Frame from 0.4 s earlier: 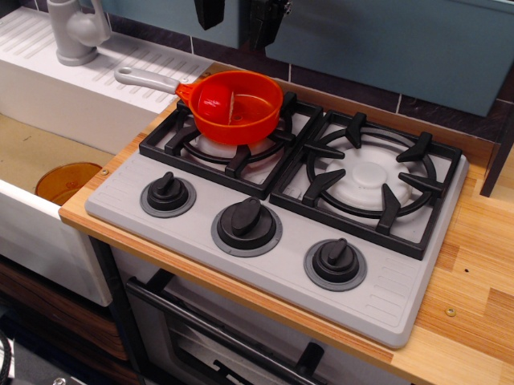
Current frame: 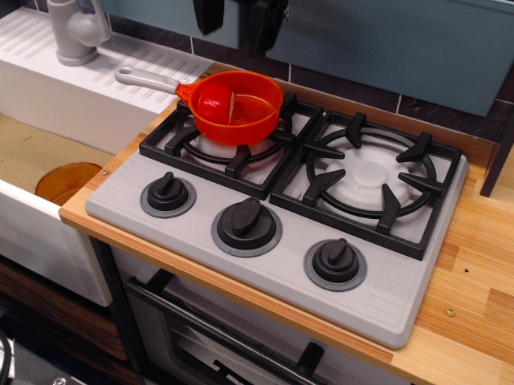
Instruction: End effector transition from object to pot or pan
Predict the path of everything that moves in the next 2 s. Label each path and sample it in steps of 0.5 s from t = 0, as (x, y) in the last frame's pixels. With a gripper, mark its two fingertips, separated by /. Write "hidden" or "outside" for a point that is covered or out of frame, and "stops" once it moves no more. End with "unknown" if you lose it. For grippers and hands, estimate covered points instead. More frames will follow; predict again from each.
black robot gripper: (206, 34)/(256, 54) (220, 56)/(270, 79) (235, 86)/(285, 111) (242, 112)/(290, 138) (243, 130)/(288, 156)

